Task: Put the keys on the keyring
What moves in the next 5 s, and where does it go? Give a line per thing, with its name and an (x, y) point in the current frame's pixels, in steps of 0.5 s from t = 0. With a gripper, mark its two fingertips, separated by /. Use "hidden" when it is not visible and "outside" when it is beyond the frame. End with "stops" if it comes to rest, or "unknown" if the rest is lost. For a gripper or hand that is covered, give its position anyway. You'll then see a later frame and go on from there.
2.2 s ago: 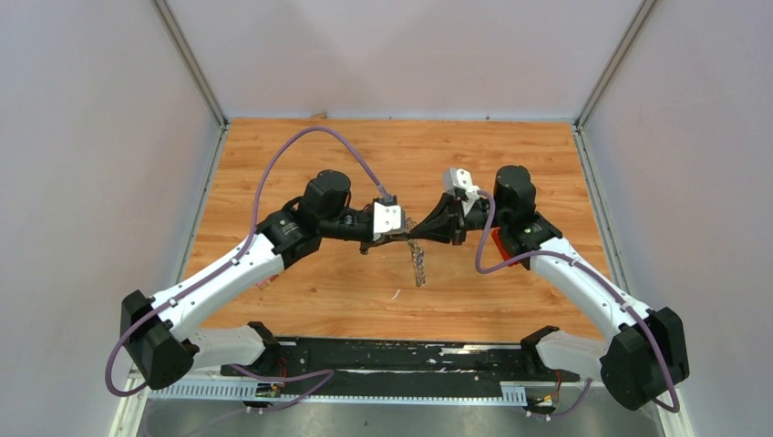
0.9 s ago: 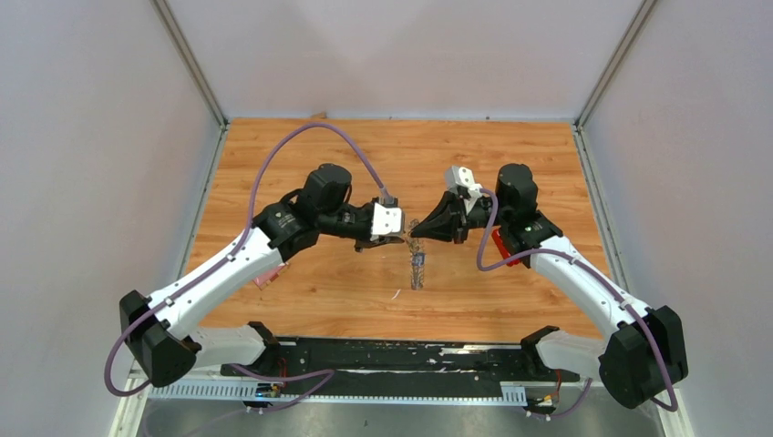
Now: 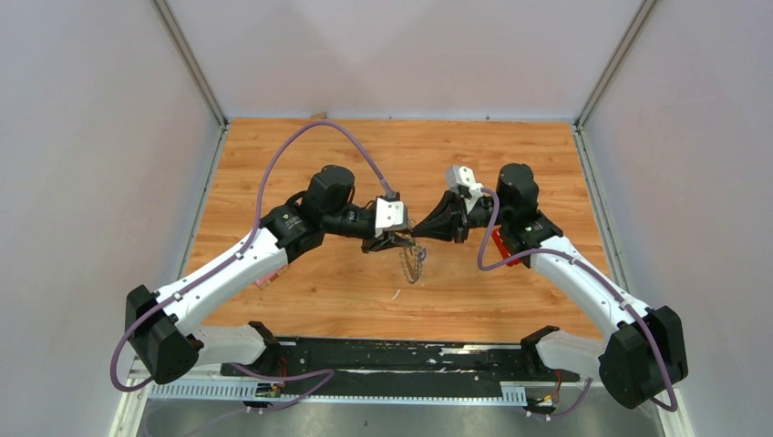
large metal keyring: (411, 252) (411, 252) (410, 249) (408, 245) (402, 249) (389, 251) (399, 256) (401, 257) (403, 258) (405, 259) (409, 256)
key with green tag: (408, 240) (407, 236) (407, 233) (406, 231) (402, 237) (390, 240) (394, 247) (397, 249) (400, 249) (403, 247) (406, 246)
key with blue tag: (422, 254) (416, 251) (416, 251) (417, 250) (410, 254) (400, 255) (409, 258) (412, 258) stops
robot's left gripper: (411, 234)/(411, 244) (411, 237)/(411, 237) (407, 231)/(407, 231) (403, 228)/(403, 228) (401, 228)/(401, 228) (391, 235)/(391, 235) (397, 239)/(397, 239) (400, 241)/(400, 241) (401, 241)/(401, 241) (402, 241)/(402, 241) (399, 232)/(400, 241)

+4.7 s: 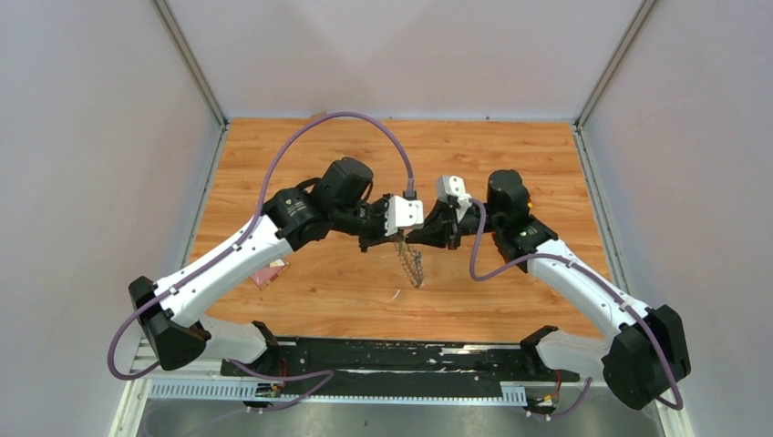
robot's left gripper: (402, 238)/(402, 239) (396, 229)/(397, 241) (401, 229)/(402, 242) (401, 241)/(401, 254) (406, 239)/(405, 253) (408, 237)/(408, 252) (411, 248)/(411, 250) (409, 248)/(409, 248) (411, 244)/(411, 251) (414, 250)/(414, 250) (409, 244)/(409, 244)

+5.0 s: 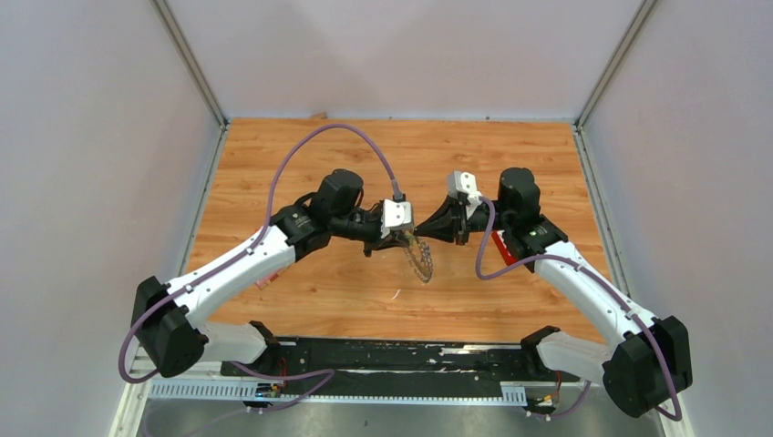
large metal keyring: (417, 254) (414, 252) (412, 250) (412, 239) (433, 226) (422, 214) (401, 226) (389, 230) stops
key with green tag: (409, 237) (408, 232) (407, 230) (411, 219) (431, 206) hidden hidden hidden (353, 245) stops
key with blue tag: (425, 251) (423, 251) (423, 250) (420, 243) (436, 226) hidden hidden hidden (383, 240) stops
robot's left gripper: (409, 244)/(409, 244) (404, 237)/(404, 237) (403, 233)/(403, 233) (406, 219)/(406, 219) (426, 200)/(426, 200) (391, 209)/(391, 209) (354, 236)/(354, 236) (334, 249)/(336, 267) (317, 207)/(333, 236) (287, 190)/(318, 207) (268, 177)/(305, 190)
robot's right gripper: (414, 231)/(414, 230) (414, 231)/(414, 230) (413, 230)/(413, 229) (418, 215)/(419, 211) (444, 199)/(448, 193) (463, 198)/(467, 193) (462, 201)/(466, 196) (461, 202)/(465, 197) (461, 206)/(480, 186) (470, 194)/(499, 175) (477, 195)/(509, 175)

